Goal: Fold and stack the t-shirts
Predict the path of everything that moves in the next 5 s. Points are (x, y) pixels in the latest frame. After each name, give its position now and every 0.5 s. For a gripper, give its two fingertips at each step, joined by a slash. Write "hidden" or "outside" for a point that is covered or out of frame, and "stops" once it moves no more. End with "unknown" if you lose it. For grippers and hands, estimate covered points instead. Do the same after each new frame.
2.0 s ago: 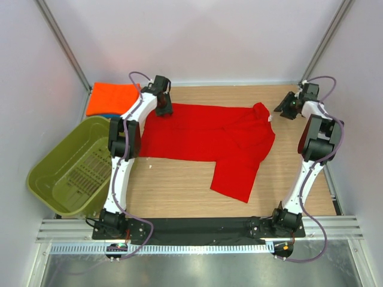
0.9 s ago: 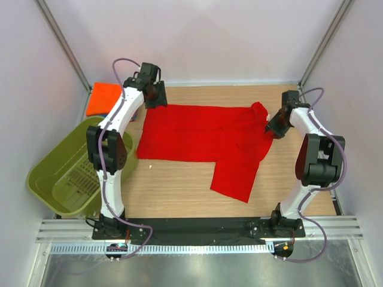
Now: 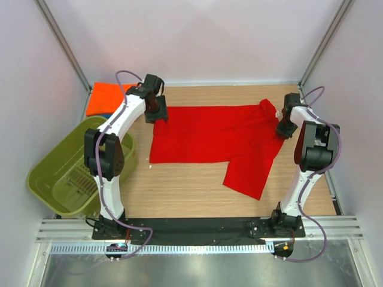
robot's left gripper: (157, 123)/(166, 121) (158, 129)/(167, 127) (155, 130)/(162, 127) (155, 131)/(162, 128) (154, 130)/(162, 128) (154, 130)/(161, 128) (154, 130)/(161, 128) (153, 132)/(160, 129) (155, 135)/(160, 133) (157, 133)/(157, 133) (155, 129)/(159, 128)
robot's right gripper: (280, 137)/(283, 139) (274, 130)/(278, 133) (279, 131)/(283, 134) (280, 129)/(283, 132) (278, 129)/(282, 133) (279, 128)/(282, 131) (281, 128)/(281, 128) (281, 127)/(281, 127) (280, 125)/(280, 125) stops

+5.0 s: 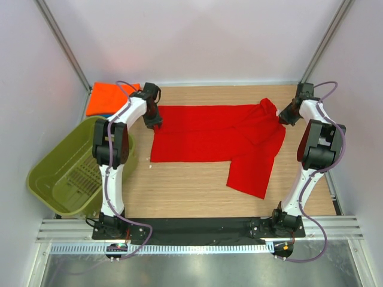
red t-shirt: (225, 139) (225, 139) (225, 139) (225, 139) (225, 139) (224, 138) (224, 133) (224, 128) (225, 124) (223, 125) (221, 130)
robot's left gripper: (155, 129)/(159, 128) (155, 130)/(157, 129) (154, 132)/(157, 131) (155, 132)/(155, 132) (157, 116)/(157, 116) (155, 99)/(155, 99) (155, 88)/(155, 88) (153, 88)/(153, 88) (151, 87)/(151, 87) (149, 77)/(149, 77) (150, 83)/(150, 83)
robot's right gripper: (281, 122)/(281, 122) (281, 122)/(281, 122) (281, 122)/(281, 122) (281, 122)/(281, 122) (281, 116)/(281, 116) (282, 89)/(282, 89) (288, 66)/(288, 66) (291, 58)/(291, 58) (298, 48)/(298, 48) (286, 57)/(286, 57) (279, 72)/(279, 72)

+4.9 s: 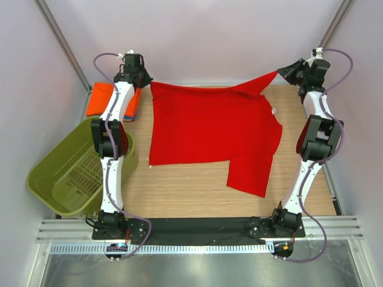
robot's left gripper: (150, 81)/(150, 81) (150, 92)/(150, 92) (149, 99)/(149, 99) (149, 103)/(149, 103) (151, 113)/(151, 113) (151, 108)/(151, 108) (153, 120)/(153, 120) (151, 121)/(154, 120) (167, 124)/(172, 123) (161, 119)/(166, 117) (156, 122)/(160, 120)
robot's right gripper: (279, 71)/(279, 71) (277, 89)/(277, 89) (280, 96)/(280, 96) (281, 97)/(281, 97) (278, 107)/(278, 107) (284, 100)/(284, 100) (282, 112)/(282, 112) (280, 116)/(280, 117) (276, 126)/(276, 126) (277, 113)/(277, 113) (279, 107)/(279, 107)

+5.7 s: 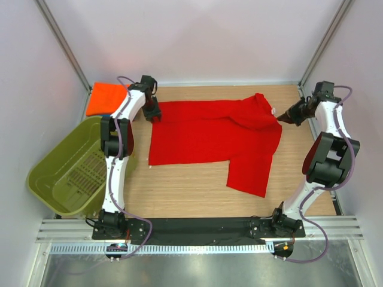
robot's left gripper: (155, 122)/(159, 120) (153, 122)/(158, 120) (155, 120)/(161, 118) (158, 116)/(164, 114) (158, 118)/(163, 116) stops
robot's right gripper: (279, 119)/(279, 119) (281, 130)/(281, 131) (265, 116)/(269, 118) (256, 96)/(263, 99) (254, 96)/(261, 98) (256, 98)/(258, 98) (274, 102)/(274, 102) (272, 95)/(273, 98) (270, 103)/(272, 106) (266, 105)/(269, 108) (261, 107)/(261, 107)

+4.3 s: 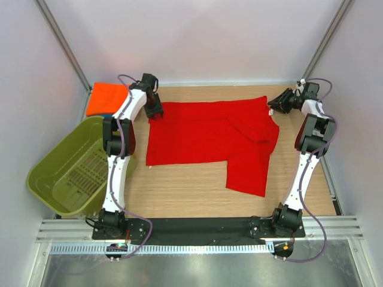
robot's left gripper: (156, 119)/(162, 117) (156, 119)/(161, 117) (156, 119)/(161, 117) (156, 119)/(161, 117) (156, 119)/(161, 117) (156, 119)/(162, 117) (156, 119)/(162, 117) (155, 119)/(161, 117) (155, 119)/(161, 116) (156, 118)/(162, 116) (161, 114)/(168, 111)
robot's right gripper: (267, 104)/(270, 108) (262, 106)/(264, 107) (270, 111)/(270, 111) (275, 104)/(275, 104) (279, 102)/(281, 103) (275, 106)/(279, 110) (271, 104)/(274, 109) (272, 104)/(272, 104) (273, 99)/(273, 99) (279, 98)/(284, 102) (250, 113)/(257, 114)

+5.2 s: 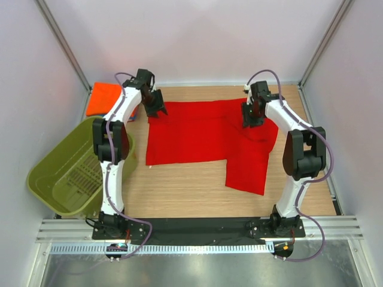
robot's left gripper: (160, 117)/(167, 114) (157, 121)/(165, 118) (155, 120)/(163, 117) (156, 120)/(163, 117) (156, 120)/(163, 117) (154, 120)/(162, 117) (153, 120)/(161, 118) (151, 122)/(158, 120) (151, 115)/(159, 112) stops
robot's right gripper: (244, 127)/(251, 127) (246, 134)/(251, 132) (245, 135)/(248, 134) (245, 138)/(249, 137) (248, 132)/(248, 132) (250, 132)/(250, 132) (249, 133)/(249, 133) (242, 138)/(243, 138) (231, 134)/(232, 134) (239, 140)/(243, 138) (241, 139)/(243, 138)

